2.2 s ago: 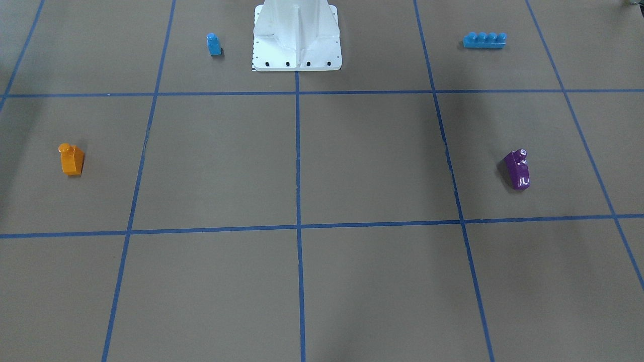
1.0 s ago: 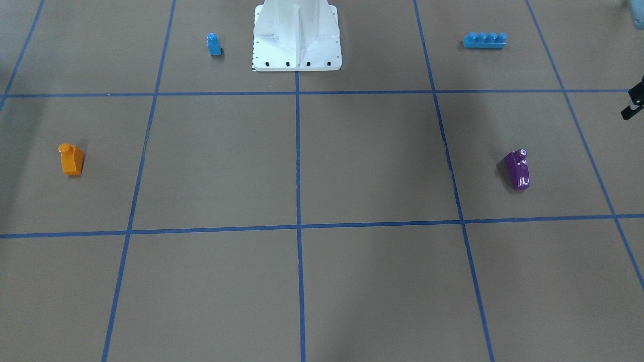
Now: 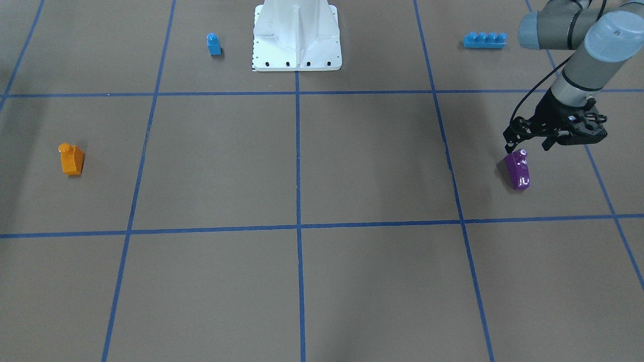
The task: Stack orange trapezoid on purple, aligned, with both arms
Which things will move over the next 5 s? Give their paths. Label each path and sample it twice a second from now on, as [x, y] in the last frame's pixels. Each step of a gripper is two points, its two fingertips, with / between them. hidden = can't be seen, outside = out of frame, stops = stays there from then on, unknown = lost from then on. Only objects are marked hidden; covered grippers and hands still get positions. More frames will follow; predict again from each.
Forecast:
purple trapezoid block: [517, 170] [517, 170] [517, 170] [514, 168] [501, 161] [436, 174] [363, 189] [317, 198] [306, 198] [295, 198] [296, 199]
robot's left gripper: [542, 149]/[508, 151] [537, 162]/[504, 163] [533, 162]/[501, 163] [524, 163]/[502, 164] [504, 153]/[492, 153] [445, 159]/[432, 156] [351, 187]/[338, 183] [315, 189]/[302, 185] [303, 187]/[290, 184] [304, 191]/[291, 188] [308, 191]/[277, 181]

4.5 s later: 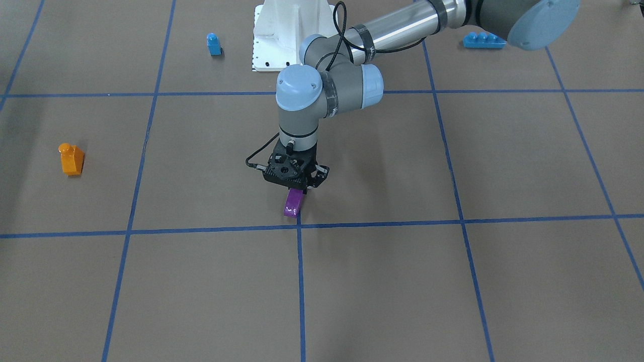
orange trapezoid block: [71, 160] [71, 160] [71, 160] [71, 160] [71, 160] [71, 160] [71, 160] [70, 160] [76, 162] [95, 169] [114, 175]
robot's left gripper: [304, 191]/[291, 188] [308, 191]/[276, 180] [299, 187]/[262, 177] [310, 160]/[268, 151] [315, 157]/[273, 148] [317, 157]/[275, 149] [322, 157]/[280, 148] [330, 155]/[288, 146] [331, 156]/[290, 147] [348, 159]/[306, 151] [435, 170]/[393, 162]
robot's right gripper: outside outside outside [7, 148]/outside [69, 152]/[33, 153] [85, 152]/[50, 153] [90, 158]/[60, 159] [89, 160]/[65, 161] [86, 158]/[73, 158] [105, 159]/[92, 160] [152, 175]/[139, 175]

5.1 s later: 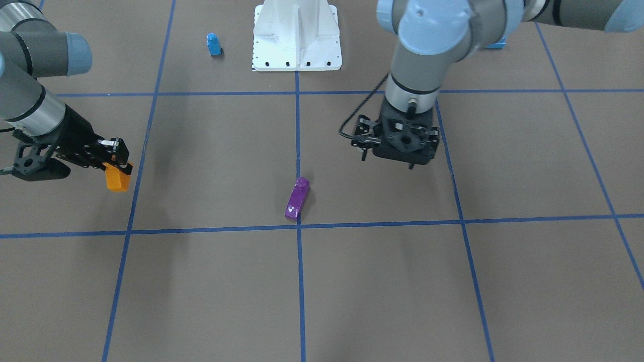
orange trapezoid block: [117, 176] [203, 179] [283, 182] [291, 180] [295, 181] [296, 184] stops
robot's left gripper: [451, 172]/[408, 164] [559, 177]/[514, 168] [594, 172]/[548, 163] [595, 172]/[550, 163] [595, 173]/[550, 164] stops
robot's right gripper: [162, 175]/[149, 176] [250, 179]/[236, 177] [295, 182]/[281, 178] [302, 180]/[289, 175] [310, 183]/[298, 178] [308, 185]/[296, 179] stops

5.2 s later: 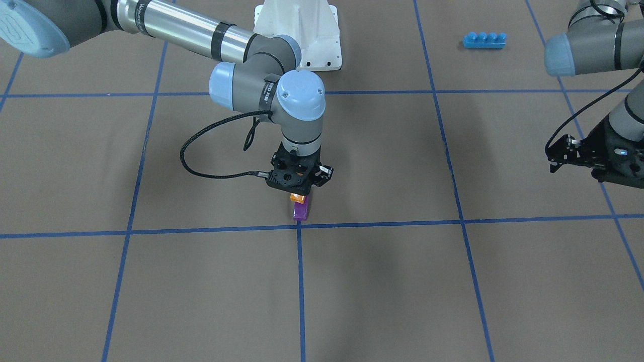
robot's left gripper: [595, 179]/[551, 170] [595, 181]/[552, 172] [601, 181]/[557, 171] outside/[611, 151] outside/[637, 143] outside outside outside outside stops
robot's right gripper: [310, 189]/[297, 186] [318, 192]/[294, 186] [315, 189]/[277, 180] [211, 186]/[168, 182] [52, 192]/[3, 196] outside outside outside outside outside outside

